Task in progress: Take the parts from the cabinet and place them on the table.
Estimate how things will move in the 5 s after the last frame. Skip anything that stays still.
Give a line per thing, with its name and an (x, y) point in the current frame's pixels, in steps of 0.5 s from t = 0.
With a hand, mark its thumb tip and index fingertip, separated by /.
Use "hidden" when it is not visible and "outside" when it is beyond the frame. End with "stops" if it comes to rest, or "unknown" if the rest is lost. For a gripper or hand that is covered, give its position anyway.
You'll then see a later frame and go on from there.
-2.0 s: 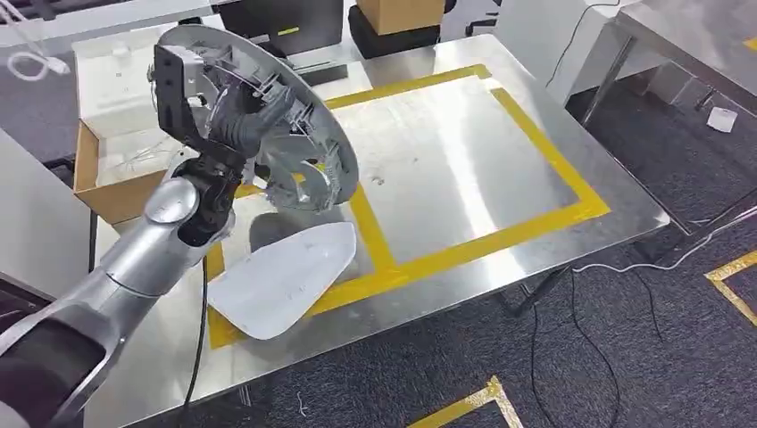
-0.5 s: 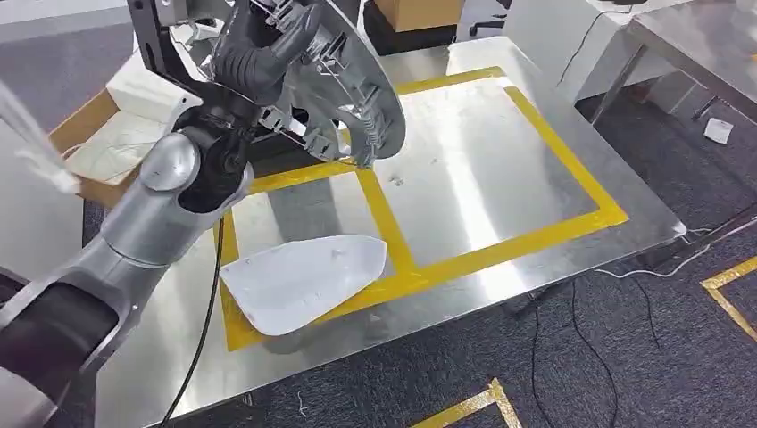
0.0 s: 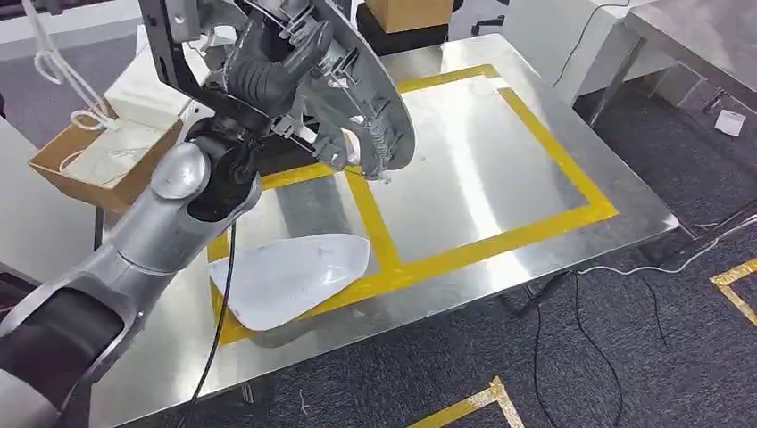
grey wheel hubcap: (317, 69) (273, 115) (277, 134) (294, 146) (299, 157) (306, 159) (305, 159) (305, 159) (301, 159) (295, 159) (294, 159)
five-fingered robot hand: (328, 26)/(298, 2) (296, 80)/(267, 54) (273, 86)/(241, 51) (252, 79)/(218, 35) (259, 71)/(226, 24) (293, 87)/(282, 36) (311, 151)/(296, 81) (306, 216)/(287, 142) (278, 239)/(287, 178) (266, 241)/(289, 186) (267, 242)/(289, 189)

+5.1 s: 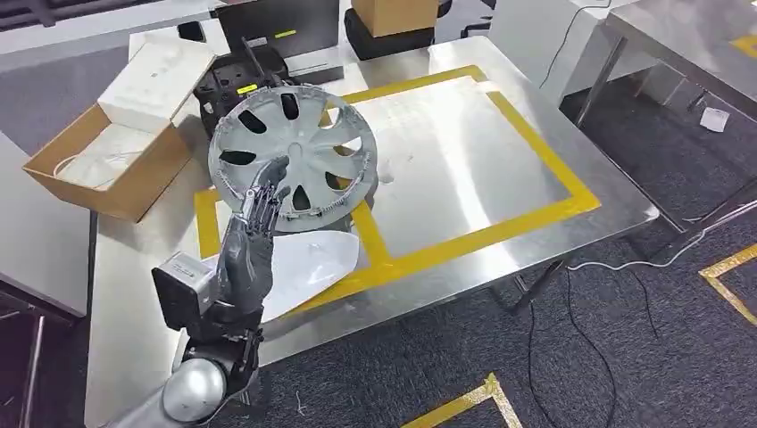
grey wheel hubcap: (293, 158) (303, 156) (293, 156) (296, 157) (297, 157) (297, 156) (302, 155) (306, 154) (310, 155) (315, 151) (380, 148)
open cardboard box with white lid: (115, 134) (119, 129) (112, 132) (113, 130) (117, 129) (121, 129) (128, 127) (134, 125) (136, 124) (136, 125) (130, 130)
human hand on the left: outside outside outside outside outside outside outside (501, 31)/(495, 39) (516, 96)/(508, 110) (393, 93)/(390, 108) (419, 98)/(422, 112)
human hand on the right: outside outside outside outside outside outside outside (597, 51)/(599, 60) (639, 116)/(638, 125) (700, 183)/(700, 192) (650, 160)/(647, 171)

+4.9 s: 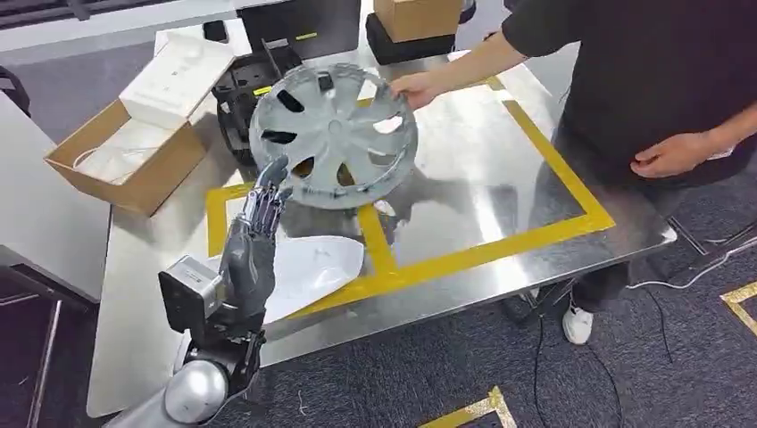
grey wheel hubcap: (334, 136) (565, 196) (700, 227) (755, 236) hidden hidden hidden hidden hidden hidden hidden
white mirror cover: (285, 279) (277, 287) (318, 282) (452, 297) (745, 402) (695, 423) hidden hidden hidden hidden hidden
open cardboard box with white lid: (135, 129) (110, 134) (92, 142) (67, 158) (9, 202) (0, 254) hidden hidden hidden hidden hidden
five-fingered robot hand: (269, 240)/(291, 189) (263, 241)/(286, 190) (260, 241)/(283, 190) (257, 242)/(283, 190) (246, 244)/(285, 193) (244, 245)/(287, 194) (242, 246)/(286, 195) (243, 244)/(288, 193) (242, 243)/(289, 191) (240, 240)/(289, 188) (238, 238)/(290, 183)
human hand on the left: (392, 90)/(399, 104) (529, 131)/(514, 144) (526, 192)/(512, 201) (506, 275)/(504, 280) (732, 379)/(730, 388) (706, 402)/(717, 415) outside outside outside outside outside
human hand on the right: (636, 157)/(632, 168) (702, 172)/(706, 183) outside outside outside outside outside outside outside outside outside

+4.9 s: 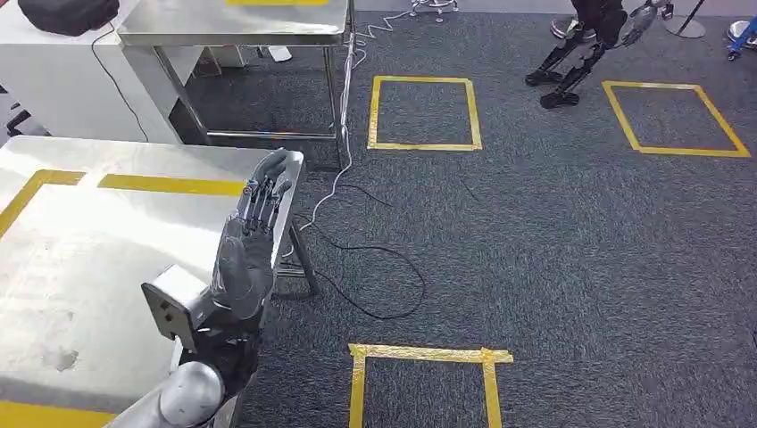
five-fingered robot hand: (238, 238)/(290, 183) (237, 239)/(290, 183) (232, 239)/(286, 182) (234, 244)/(290, 187) (231, 249)/(287, 189) (228, 252)/(285, 192) (227, 252)/(283, 193) (225, 253)/(280, 194) (224, 253)/(278, 194) (228, 249)/(285, 188) (230, 245)/(286, 182)
human hand on the right: outside outside outside outside outside outside (691, 89)/(695, 97) (548, 133)/(553, 145) (393, 148)/(399, 161) (25, 277)/(28, 293) outside

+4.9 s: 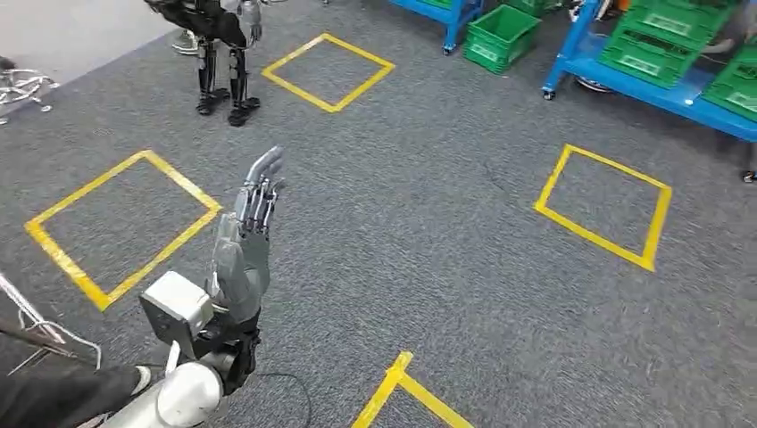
five-fingered robot hand: (228, 244)/(284, 181) (232, 251)/(288, 185) (221, 262)/(276, 196) (217, 270)/(272, 204) (215, 272)/(269, 207) (218, 265)/(272, 202) (231, 260)/(279, 196) (221, 265)/(271, 205) (216, 259)/(266, 203) stops

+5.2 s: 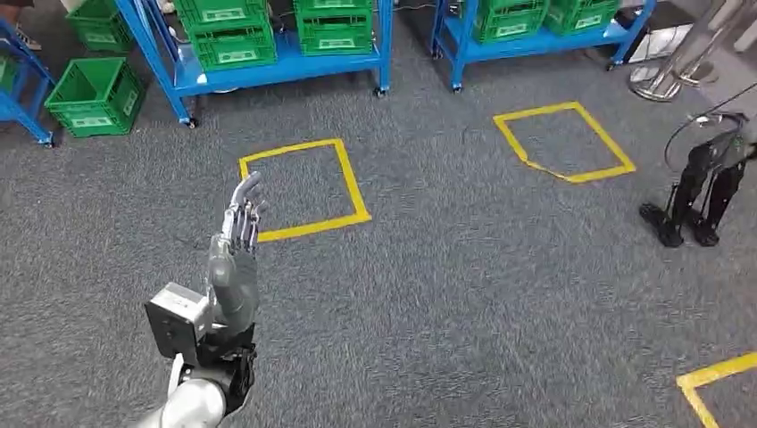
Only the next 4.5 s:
five-fingered robot hand: (219, 258)/(267, 206) (220, 257)/(269, 205) (221, 257)/(272, 205) (221, 257)/(272, 205) (219, 258)/(267, 206) (224, 255)/(270, 205) (232, 248)/(275, 207) (242, 247)/(288, 206) (239, 246)/(288, 206) (234, 241)/(284, 201)

